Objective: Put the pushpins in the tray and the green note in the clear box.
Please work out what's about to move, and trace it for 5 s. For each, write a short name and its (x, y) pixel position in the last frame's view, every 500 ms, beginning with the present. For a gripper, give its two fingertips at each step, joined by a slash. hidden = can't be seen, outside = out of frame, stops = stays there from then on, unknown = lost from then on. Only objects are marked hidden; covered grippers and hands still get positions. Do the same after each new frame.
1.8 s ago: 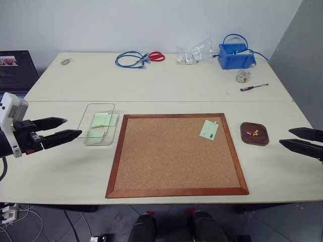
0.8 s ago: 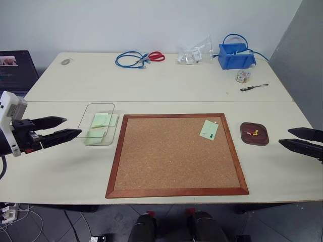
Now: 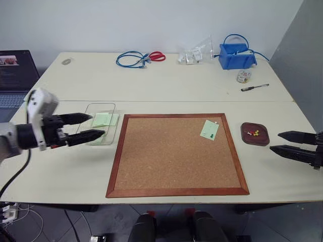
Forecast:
left gripper: (93, 117)/(105, 132) (150, 116)/(158, 137) (157, 118)/(167, 137) (166, 125)/(172, 136) (175, 132)/(177, 135) (178, 136)/(179, 138) (176, 141)/(177, 143) (174, 144)/(175, 146) (173, 146)/(174, 148) stops
right gripper: (278, 135)/(270, 147) (262, 130)/(254, 144) (230, 127)/(219, 143) (232, 127)/(219, 142) (233, 127)/(220, 141) (232, 124)/(219, 137) (231, 122)/(217, 133) (229, 120)/(214, 130) (223, 118)/(209, 127) (219, 119)/(205, 126) (216, 121)/(207, 126)

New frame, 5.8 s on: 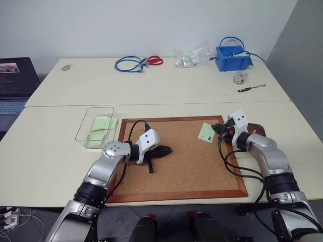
white pushpin: (213, 126) (213, 123) (213, 119) (217, 118) (234, 123) (250, 128) (261, 131) hidden hidden (266, 133) (266, 133)
right gripper: (212, 125)/(211, 126) (213, 121)/(211, 123) (213, 117)/(211, 119) (216, 115)/(215, 117) (234, 120)/(232, 122) (251, 126)/(249, 127) (259, 127)/(252, 131) (246, 123)/(233, 135) (230, 128)/(219, 143) (216, 132)/(206, 148) (213, 139)/(208, 147)

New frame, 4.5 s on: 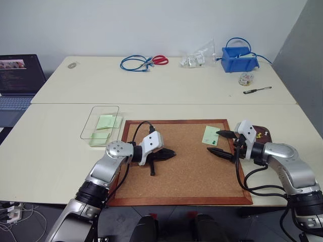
green pushpin: (214, 142) (214, 142) (213, 142) (214, 137) (224, 131) (251, 131) (255, 133) (253, 132) stops
right gripper: (216, 132)/(206, 148) (213, 139)/(208, 147) (212, 141)/(211, 143) (213, 135)/(212, 137) (223, 129)/(222, 131) (251, 129)/(250, 130) (255, 131)/(254, 133) (247, 129)/(240, 136) (233, 128)/(223, 139) (211, 132)/(202, 145) (206, 136)/(201, 145)

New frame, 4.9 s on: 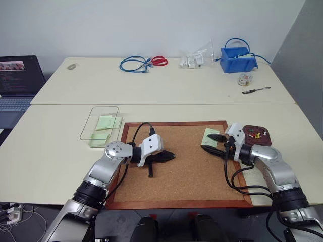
clear pushpin: (205, 142) (205, 142) (205, 139) (205, 131) (206, 123) (202, 121) (198, 122) (196, 122) (198, 119) (200, 116) (215, 113)
green paper note: (210, 138) (210, 138) (210, 135) (210, 128) (210, 122) (206, 120) (201, 121) (198, 121) (197, 122) stops
left gripper: (174, 154)/(176, 157) (174, 154)/(176, 157) (175, 149)/(177, 153) (176, 135)/(180, 143) (178, 122)/(183, 134) (190, 114)/(189, 131) (200, 110)/(196, 129) (204, 111)/(199, 127) (201, 116)/(198, 125) (198, 121)/(196, 123) (197, 123)/(196, 123)
right gripper: (207, 135)/(200, 146) (204, 140)/(202, 143) (204, 137)/(203, 139) (204, 129)/(203, 132) (205, 122)/(204, 124) (201, 120)/(200, 122) (197, 121)/(196, 123) (195, 121)/(194, 123) (197, 117)/(196, 120) (199, 114)/(198, 117) (214, 112)/(213, 114)

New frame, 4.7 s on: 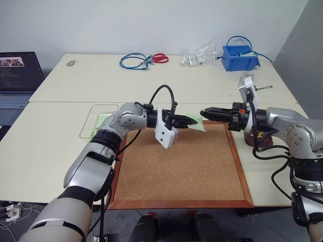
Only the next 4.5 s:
clear pushpin: (202, 112) (223, 114) (245, 116) (253, 127) (256, 131) hidden hidden hidden hidden hidden
green paper note: (195, 123) (195, 120) (194, 118) (203, 123) (206, 124) (195, 111) hidden hidden hidden hidden
left gripper: (198, 123)/(196, 123) (196, 123)/(196, 124) (194, 123)/(196, 124) (203, 126)/(204, 128) (205, 127)/(207, 129) (195, 115)/(196, 116) (133, 106)/(136, 106) (86, 106)/(99, 106) (84, 108)/(111, 107) (95, 108)/(126, 109)
right gripper: (201, 111)/(200, 113) (223, 113)/(222, 115) (245, 115)/(243, 116) (254, 125)/(251, 126) (256, 126)/(250, 128) (244, 115)/(231, 125) (209, 106)/(199, 126) (191, 102)/(183, 125) (197, 104)/(186, 125) (204, 108)/(190, 126)

